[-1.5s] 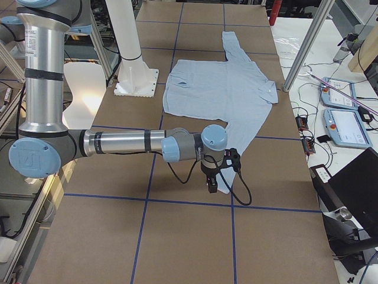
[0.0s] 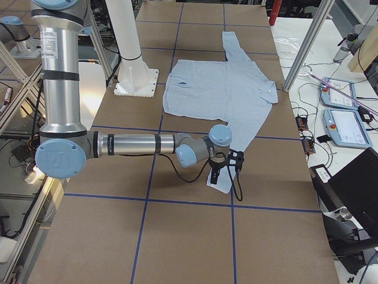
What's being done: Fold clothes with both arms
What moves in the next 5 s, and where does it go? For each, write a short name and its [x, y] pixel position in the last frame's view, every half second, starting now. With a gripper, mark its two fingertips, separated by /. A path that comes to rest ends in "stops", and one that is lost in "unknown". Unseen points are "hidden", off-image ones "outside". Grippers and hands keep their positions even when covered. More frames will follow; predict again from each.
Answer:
light blue long-sleeved shirt: [223, 99] [223, 99] [223, 99] [223, 99] [223, 99] [224, 98] [224, 96] [224, 94] [223, 92] stops
robot's right gripper: [215, 164]/[213, 180] [219, 169]/[214, 184] [217, 170]/[212, 183] [217, 173]/[212, 185] [216, 176]/[211, 187] [214, 180]/[213, 182] [220, 165]/[220, 166] [236, 127]/[236, 128] [244, 93]/[243, 93] [237, 73]/[237, 73] [234, 69]/[234, 69]

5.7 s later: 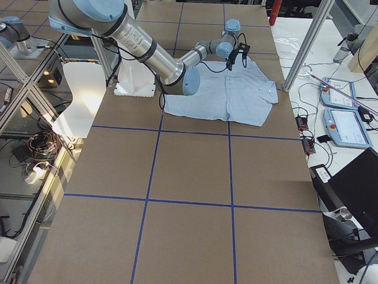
robot's left gripper: outside outside/[214, 2] [223, 11]/[222, 16] [224, 24]/[223, 29] [222, 30]/[221, 34] [221, 32]/[220, 35] [224, 29]/[224, 32] stops
robot's right gripper: [233, 59]/[229, 67] [232, 69]/[226, 80] [228, 85]/[221, 96] [227, 95]/[220, 107] stops

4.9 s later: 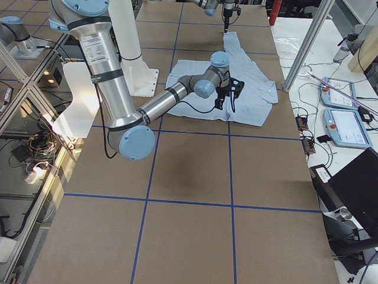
robot's left gripper: [225, 30]/[225, 33] [225, 31]/[225, 33] [225, 31]/[225, 33] [225, 31]/[225, 33] [225, 32]/[225, 33] [226, 32]/[226, 32] [231, 37]/[231, 37] [229, 60]/[229, 60] [224, 80]/[224, 80] [219, 86]/[219, 86] [217, 87]/[219, 87]
robot's right gripper: [228, 97]/[221, 109] [228, 97]/[221, 109] [228, 97]/[221, 109] [228, 97]/[221, 109] [228, 97]/[221, 109] [228, 97]/[221, 109] [228, 99]/[221, 112] [229, 109]/[223, 122] [229, 115]/[223, 128] stops

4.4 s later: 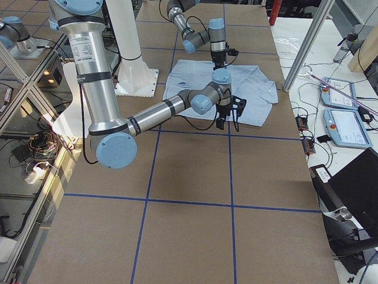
robot's left gripper: [220, 85]/[221, 85] [218, 87]/[219, 88] [213, 79]/[218, 80] [209, 57]/[211, 59] [212, 48]/[213, 49] [212, 47]/[214, 48] [213, 46]/[215, 48] [213, 47]/[214, 48] [213, 47]/[214, 48] [211, 47]/[213, 49] [193, 49]/[195, 52]
robot's right gripper: [228, 116]/[222, 129] [228, 116]/[222, 129] [218, 111]/[212, 124] [192, 98]/[184, 109] [177, 100]/[167, 109] [175, 104]/[165, 113] [173, 107]/[163, 115] [170, 110]/[165, 114] [168, 112]/[167, 112] [167, 112]/[167, 112] [163, 114]/[163, 114]

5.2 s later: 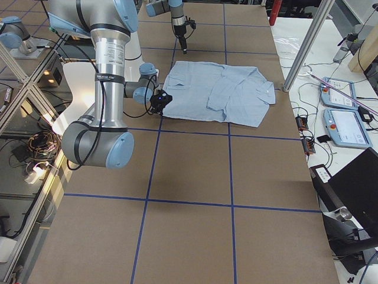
light blue long-sleeved shirt: [217, 94] [216, 94] [216, 95] [216, 95] [216, 95] [216, 95] [216, 95] [212, 94] [215, 94] [222, 94] [226, 95]
robot's left gripper: [186, 50]/[188, 53] [175, 54]/[177, 58] [174, 57]/[176, 61] [174, 60]/[176, 64] [174, 61]/[176, 65] [174, 63]/[176, 67] [175, 65]/[175, 65] [173, 59]/[173, 60] [169, 48]/[169, 48] [194, 42]/[194, 42] [222, 48]/[222, 48]
robot's right gripper: [162, 115]/[162, 115] [161, 117]/[161, 117] [161, 118]/[161, 118] [161, 118]/[161, 118] [161, 118]/[161, 118] [161, 118]/[161, 118] [161, 118]/[161, 118] [158, 116]/[158, 116] [160, 105]/[160, 106] [185, 100]/[185, 100] [216, 104]/[216, 104]

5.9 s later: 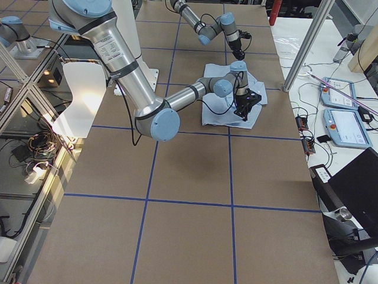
robot's right gripper: [244, 120]/[244, 120] [248, 125]/[248, 125] [248, 128]/[248, 128] [251, 122]/[247, 126] [242, 114]/[232, 123] [220, 116]/[209, 125] [215, 117]/[205, 124] [211, 120]/[206, 124] [206, 123]/[206, 123] [203, 120]/[203, 120] [205, 119]/[203, 120]

